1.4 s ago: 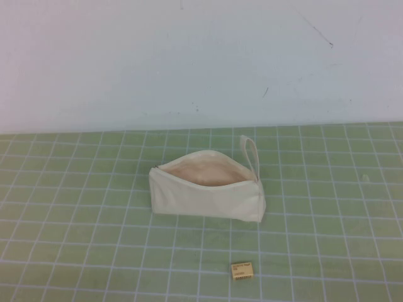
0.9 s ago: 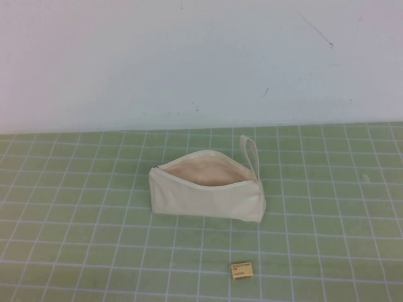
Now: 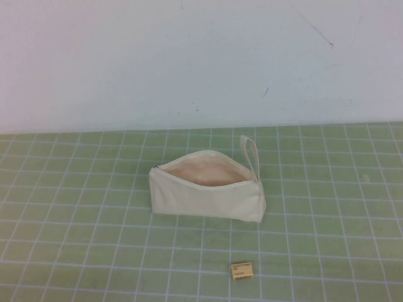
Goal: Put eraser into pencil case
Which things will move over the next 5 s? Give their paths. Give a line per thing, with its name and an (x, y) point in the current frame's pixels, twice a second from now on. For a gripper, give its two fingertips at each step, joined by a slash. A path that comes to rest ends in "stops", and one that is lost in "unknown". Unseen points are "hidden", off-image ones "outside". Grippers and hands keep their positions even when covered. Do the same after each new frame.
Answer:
small yellow eraser: (242, 271) (242, 271) (242, 271) (242, 271) (242, 271) (242, 271) (242, 271) (242, 271) (242, 272) (234, 251) (224, 225)
robot's right gripper: outside outside outside outside outside outside (362, 267)/(362, 267) (256, 276)/(257, 267) (247, 286)/(242, 257) (245, 282)/(242, 267) (226, 233)/(225, 221)

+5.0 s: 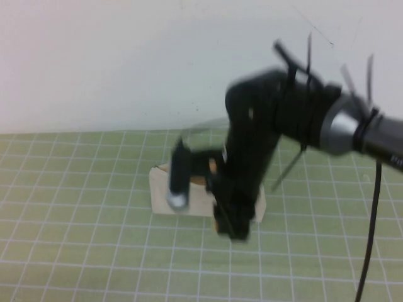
robot's right gripper: (226, 233)/(225, 221) (194, 154)/(200, 136) (225, 108)/(236, 92) outside outside outside outside outside outside outside outside

